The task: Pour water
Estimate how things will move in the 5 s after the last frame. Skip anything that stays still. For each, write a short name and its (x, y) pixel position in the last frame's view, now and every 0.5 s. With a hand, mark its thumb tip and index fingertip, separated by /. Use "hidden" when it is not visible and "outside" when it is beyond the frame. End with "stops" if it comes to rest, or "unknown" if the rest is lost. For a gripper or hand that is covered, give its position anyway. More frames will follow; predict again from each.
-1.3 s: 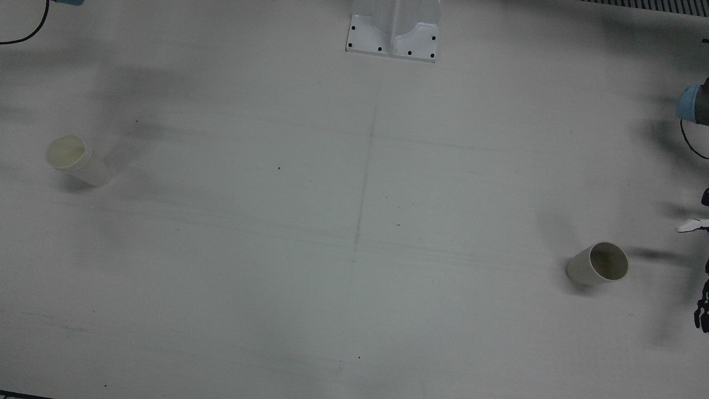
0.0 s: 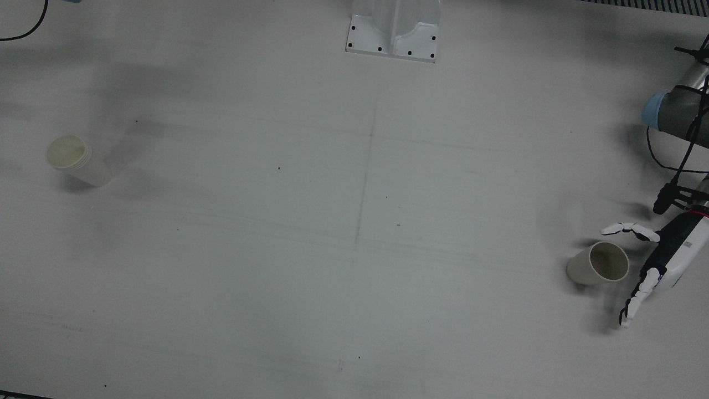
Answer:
stack of white paper cups: (78, 160) (78, 160) (78, 160) (78, 160) (78, 160) (81, 158) (90, 152) (99, 147) hidden hidden hidden
single white paper cup: (597, 264) (597, 264) (596, 265) (595, 265) (596, 262) (597, 260) (598, 259) (596, 257) (555, 236) (515, 215) (495, 209)
left robot hand: outside outside outside outside outside (75, 132)/(41, 188) (100, 137)/(83, 177) (123, 142)/(122, 167) outside outside outside
right robot hand: (603, 232)/(625, 320) (591, 238)/(610, 325) (584, 242)/(590, 300) (584, 243)/(578, 276) (588, 240)/(580, 274) (591, 238)/(583, 272) (592, 236)/(585, 271) (591, 233)/(584, 269) (548, 211)/(537, 248) (506, 188)/(491, 228) (486, 181)/(469, 220)

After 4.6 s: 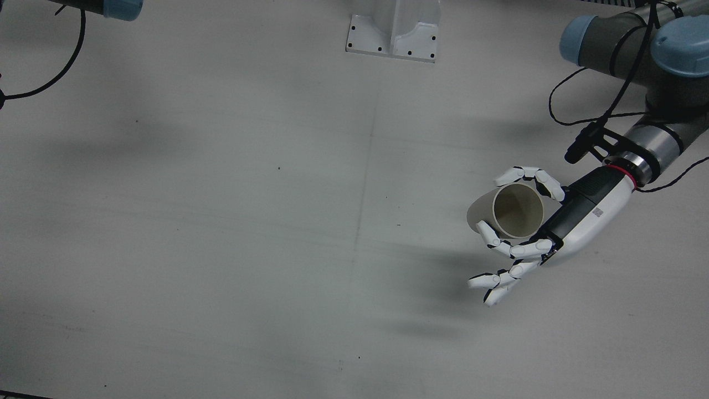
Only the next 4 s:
stack of white paper cups: hidden hidden (362, 140) (319, 124) (279, 110) hidden hidden hidden hidden
single white paper cup: (505, 211) (492, 209) (482, 202) (476, 187) (475, 176) (522, 203) (564, 226) (587, 237) (606, 246)
left robot hand: outside outside (346, 125)/(366, 197) (307, 111)/(323, 175) (271, 98)/(284, 154) outside outside outside outside
right robot hand: (496, 183)/(480, 223) (483, 181)/(465, 219) (472, 174)/(454, 211) (465, 159)/(448, 197) (464, 147)/(446, 185) (514, 176)/(500, 212) (557, 201)/(546, 235) (576, 214)/(569, 246) (593, 225)/(588, 255)

